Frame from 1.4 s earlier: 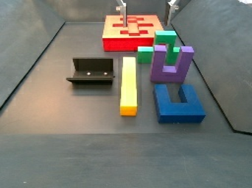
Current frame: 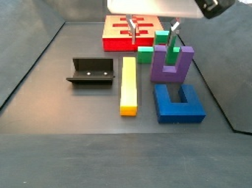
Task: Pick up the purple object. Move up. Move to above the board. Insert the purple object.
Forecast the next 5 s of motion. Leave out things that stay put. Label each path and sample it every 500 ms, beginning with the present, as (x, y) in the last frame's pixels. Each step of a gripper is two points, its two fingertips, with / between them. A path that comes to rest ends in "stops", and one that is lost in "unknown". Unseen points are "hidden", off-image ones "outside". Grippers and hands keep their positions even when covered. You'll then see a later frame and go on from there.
purple U-shaped block: (171, 64) (171, 64) (171, 64) (171, 64) (169, 64) (170, 61) (173, 56) (177, 39) hidden hidden hidden
gripper: (134, 41)/(166, 44) (139, 50)/(169, 52) (141, 57)/(170, 58) (149, 58)/(163, 58) (148, 58)/(161, 58) (148, 59)/(161, 59) (150, 60)/(163, 60) (151, 36)/(166, 36) outside outside outside

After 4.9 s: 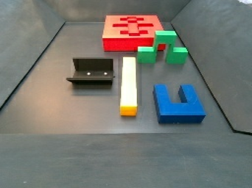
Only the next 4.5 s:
purple U-shaped block: hidden hidden hidden (133, 2) (131, 4) (131, 6) (131, 8) (132, 10) (133, 11) (133, 12)
gripper: outside outside outside outside outside outside outside (119, 1)/(128, 1) (120, 1)/(129, 2) (120, 8)/(128, 8)

